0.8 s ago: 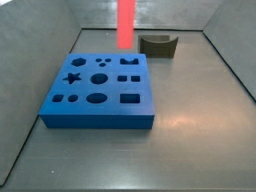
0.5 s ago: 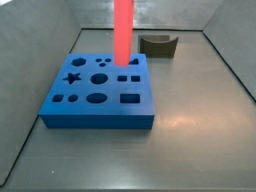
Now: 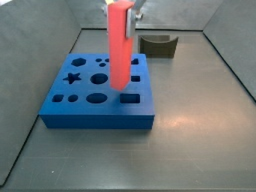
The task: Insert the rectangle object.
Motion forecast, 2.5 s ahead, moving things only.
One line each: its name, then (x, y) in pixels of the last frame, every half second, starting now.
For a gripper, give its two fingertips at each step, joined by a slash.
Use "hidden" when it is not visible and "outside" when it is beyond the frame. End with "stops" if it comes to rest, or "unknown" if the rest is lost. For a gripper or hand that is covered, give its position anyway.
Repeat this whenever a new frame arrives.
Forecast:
red rectangular peg: (120, 47) (119, 55) (121, 57) (124, 60) (131, 70) (134, 83)
robot gripper: (130, 37)/(111, 32) (126, 46)/(112, 40) (124, 49)/(118, 41) (124, 53)/(124, 44) (131, 62)/(132, 53) (135, 71)/(135, 61)

